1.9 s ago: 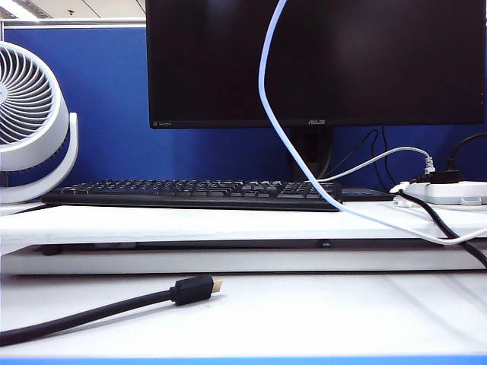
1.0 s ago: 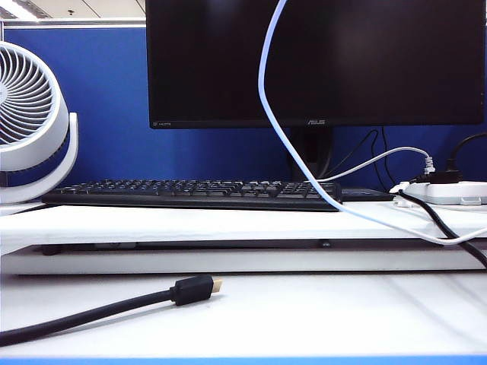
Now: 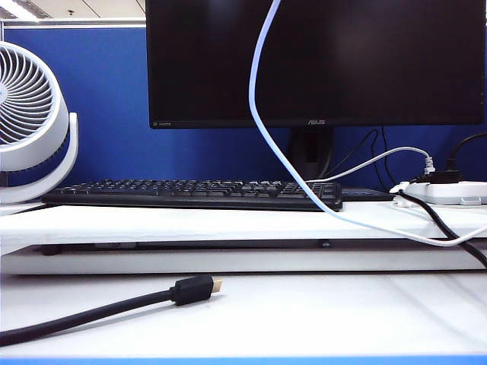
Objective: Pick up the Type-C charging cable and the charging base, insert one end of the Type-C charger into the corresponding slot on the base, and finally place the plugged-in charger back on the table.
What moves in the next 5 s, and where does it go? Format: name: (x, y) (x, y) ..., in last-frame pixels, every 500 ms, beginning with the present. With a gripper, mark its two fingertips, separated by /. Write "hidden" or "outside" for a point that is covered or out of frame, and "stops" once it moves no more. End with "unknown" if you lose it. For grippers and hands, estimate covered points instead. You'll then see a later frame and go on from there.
white charging base: hidden hidden hidden hidden hidden hidden hidden hidden (250, 16) (256, 103) (262, 167)
white Type-C cable: (309, 192) (308, 192) (309, 191) (308, 191) (304, 196) (310, 190) (321, 182) (303, 199) (272, 265) (233, 288) (250, 289)
robot's left gripper: outside outside outside outside outside outside outside outside outside (257, 122)/(275, 106) (265, 191)/(285, 181)

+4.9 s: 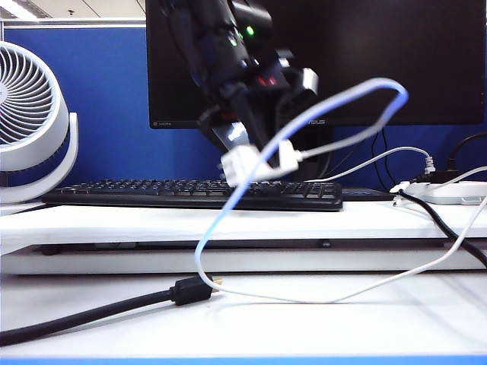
white charging base: (260, 162) (269, 192) (273, 203) stops
white Type-C cable: (231, 290) (353, 279) (366, 276) stops
robot's left gripper: (262, 184)/(281, 174) (271, 217)/(292, 210) (268, 217)/(298, 207) (273, 122)/(276, 120) outside outside outside outside outside (2, 134)/(4, 133) outside

